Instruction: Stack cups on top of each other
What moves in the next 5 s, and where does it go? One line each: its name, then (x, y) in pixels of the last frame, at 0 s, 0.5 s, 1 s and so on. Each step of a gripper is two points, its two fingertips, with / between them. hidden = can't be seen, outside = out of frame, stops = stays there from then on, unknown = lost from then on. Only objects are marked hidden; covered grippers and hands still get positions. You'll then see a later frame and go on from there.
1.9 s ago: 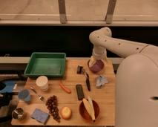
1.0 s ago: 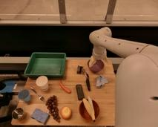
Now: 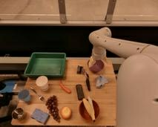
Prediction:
robot's right gripper: (92, 66)/(107, 63) (81, 65)/(95, 61) (67, 66)/(81, 60) (53, 76)/(65, 66) (49, 79)/(61, 68) (48, 80)/(59, 68) (36, 84)/(47, 71) (26, 93)/(36, 78) (22, 101)/(31, 85) (22, 105)/(32, 89) (23, 108)/(34, 91)

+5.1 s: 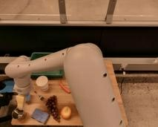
shiny metal cup: (19, 114) (19, 114) (19, 114) (19, 114) (19, 114) (19, 114) (19, 114) (19, 114) (23, 111) (23, 111) (24, 110)
robot's right gripper: (23, 108)/(34, 91) (22, 109)/(33, 93) (22, 111)/(33, 95) (22, 111)/(34, 96) (22, 111)/(34, 97) (21, 112)/(35, 98) (20, 114)/(34, 99) (21, 113)/(34, 100) (26, 109)/(31, 104) (28, 107)/(29, 106) (29, 106)/(30, 105)

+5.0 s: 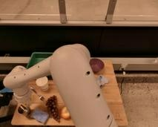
shiny metal cup: (24, 110) (23, 106) (23, 97) (24, 92) (23, 89) (21, 90) (21, 91) (22, 92) (22, 94) (24, 94) (24, 94)
robot's right gripper: (29, 106)/(30, 105) (28, 102)/(29, 101) (28, 93)/(29, 92) (30, 86)/(31, 85) (28, 85)/(29, 84) (25, 86)/(26, 85) (26, 87)/(26, 86) (23, 92)/(29, 84) (21, 95)/(32, 82) (21, 96)/(32, 82) (22, 95)/(33, 82)

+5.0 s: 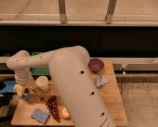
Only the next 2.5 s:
shiny metal cup: (24, 94) (24, 94) (24, 94) (24, 94) (26, 93) (27, 92)
blue plastic cup: (25, 96) (25, 96) (25, 96) (25, 96) (26, 95) (27, 93)
robot's right gripper: (22, 95)/(33, 82) (25, 94)/(36, 81) (26, 93)/(37, 80) (25, 92)/(36, 80) (29, 91)/(34, 85) (31, 88)/(32, 87)

